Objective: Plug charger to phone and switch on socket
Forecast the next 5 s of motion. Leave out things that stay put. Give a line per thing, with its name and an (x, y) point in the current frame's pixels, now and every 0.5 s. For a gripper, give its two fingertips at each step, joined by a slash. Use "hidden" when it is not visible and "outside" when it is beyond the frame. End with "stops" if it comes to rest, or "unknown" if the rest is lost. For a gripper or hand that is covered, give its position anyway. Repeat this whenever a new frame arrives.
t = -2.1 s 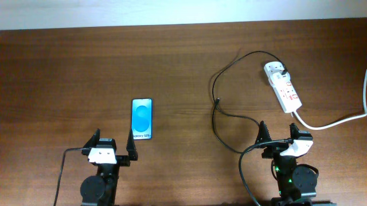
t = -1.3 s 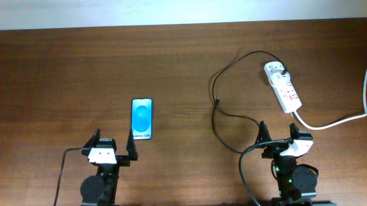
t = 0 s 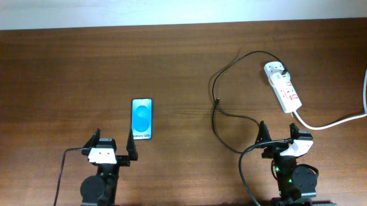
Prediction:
robot's left gripper: (100, 130)/(130, 130) (102, 129)/(132, 130) (97, 128)/(129, 129) (96, 123)/(128, 123) (90, 120)/(124, 120) (90, 120)/(123, 120) (90, 117)/(123, 117) (96, 99)/(129, 100) (101, 102)/(132, 104) (106, 101)/(137, 105) (105, 76)/(137, 72)

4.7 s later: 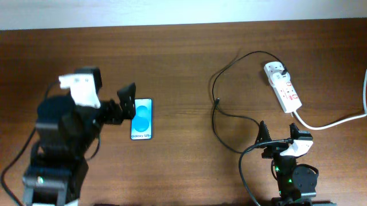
blue-screen smartphone: (142, 119) (142, 119) (142, 119) (142, 119) (142, 119) (142, 119) (142, 119) (141, 120) (138, 101) (133, 103) (142, 111)
robot's left gripper: (100, 87)/(133, 87) (111, 79)/(141, 75) (126, 107)/(154, 106) (127, 118)/(153, 117) (129, 119)/(154, 117) (129, 122)/(154, 121) (130, 123)/(154, 122) (132, 123)/(152, 122) (129, 103)/(150, 102) (117, 108)/(143, 103) (142, 127)/(163, 114)

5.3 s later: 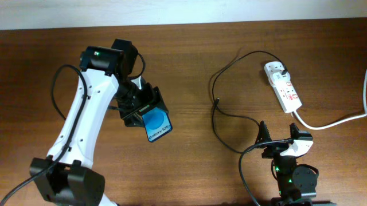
blue-screen smartphone: (150, 116) (153, 112) (153, 111) (156, 108) (162, 104) (167, 102) (176, 103) (177, 105) (174, 106) (181, 113) (181, 123)
robot's left gripper: (146, 126)/(167, 113) (152, 123)/(171, 110) (152, 122)/(171, 109) (155, 115)/(173, 102) (159, 108)/(176, 93) (164, 109)/(181, 94) (171, 111)/(189, 97) (169, 113)/(187, 99) (166, 115)/(190, 96) (127, 111)/(157, 94) (160, 138)/(174, 113)
robot's right gripper: (263, 122)/(291, 124) (239, 133)/(257, 127) (230, 150)/(237, 138) (213, 132)/(223, 129) (170, 112)/(183, 109) (174, 105)/(185, 107) (174, 107)/(179, 108) (175, 110)/(176, 110) (172, 111)/(172, 111) (185, 116)/(185, 116) (186, 127)/(186, 127)

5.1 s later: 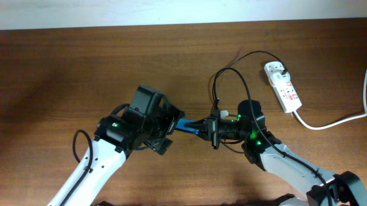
blue-screen smartphone: (181, 125) (181, 124) (181, 119) (162, 110) (147, 105) (148, 106) (148, 106) (148, 108) (149, 109) (151, 102) (157, 93)
black charger cable: (228, 101) (228, 101) (228, 101) (228, 101) (228, 101) (228, 101) (228, 100) (227, 101) (227, 103) (227, 106) (227, 111)
robot's left gripper: (170, 141)/(183, 115) (176, 131)/(180, 114) (180, 118)/(181, 114) (162, 110)/(162, 109) (150, 104)/(150, 104) (150, 104)/(151, 104) (150, 104)/(151, 104) (150, 106)/(151, 106) (150, 107)/(151, 106) (150, 107)/(151, 106) (160, 89)/(160, 89)
robot's right gripper: (186, 127)/(186, 127) (186, 127)/(186, 127) (186, 120)/(186, 120) (185, 112)/(185, 131) (184, 116)/(195, 119) (208, 106)/(233, 109) (205, 113)/(221, 117) (212, 107)/(213, 107) (201, 119)/(211, 120) (204, 122)/(210, 121) (207, 132)/(207, 132)

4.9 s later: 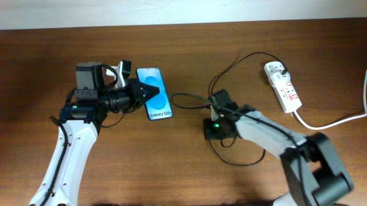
blue-screen smartphone: (154, 94) (170, 89) (174, 81) (174, 73) (173, 67) (169, 65) (170, 67) (169, 65) stops
black charger cable: (228, 109) (224, 116) (220, 113) (216, 108) (213, 105) (212, 105) (212, 104) stops
robot's left gripper: (158, 91)/(158, 91) (173, 88)/(173, 87) (180, 66)/(180, 66) (180, 65)/(180, 65) (180, 65)/(180, 65) (175, 62)/(175, 62) (174, 63)/(174, 63) (174, 62)/(174, 62) stops
robot's right gripper: (208, 134)/(208, 134) (205, 145)/(205, 145) (190, 126)/(190, 126) (187, 118)/(187, 118) (183, 109)/(183, 109) (183, 113)/(183, 113) (183, 113)/(183, 113) (188, 108)/(188, 108) (185, 109)/(185, 109) (182, 107)/(182, 107) (181, 106)/(181, 106)

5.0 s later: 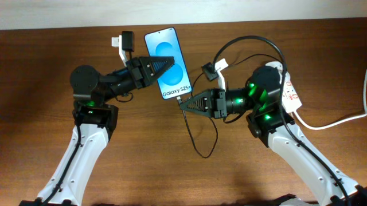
blue-screen smartphone: (168, 63) (168, 63) (168, 63) (167, 63) (168, 63) (168, 64) (169, 64) (171, 64) (174, 69) (166, 66) (162, 92)
black charger cable: (210, 102) (210, 102) (210, 102) (210, 102) (210, 102) (210, 102) (210, 102) (210, 103) (211, 105) (209, 101) (208, 112)
robot's left gripper: (173, 60)/(173, 60) (173, 60)/(173, 60) (173, 60)/(173, 60) (173, 60)/(173, 60) (173, 60)/(173, 60) (173, 60)/(173, 60) (175, 62)/(175, 62) (178, 62)/(178, 62) (180, 67)/(180, 67) (171, 63)/(171, 63) (163, 88)/(163, 87)
robot's right gripper: (181, 106)/(181, 106) (181, 106)/(181, 106) (182, 107)/(182, 107) (181, 106)/(181, 106) (181, 106)/(181, 106) (181, 105)/(181, 105) (181, 105)/(181, 105) (182, 104)/(182, 104) (183, 107)/(183, 107) (185, 95)/(185, 94) (186, 109)/(188, 107)

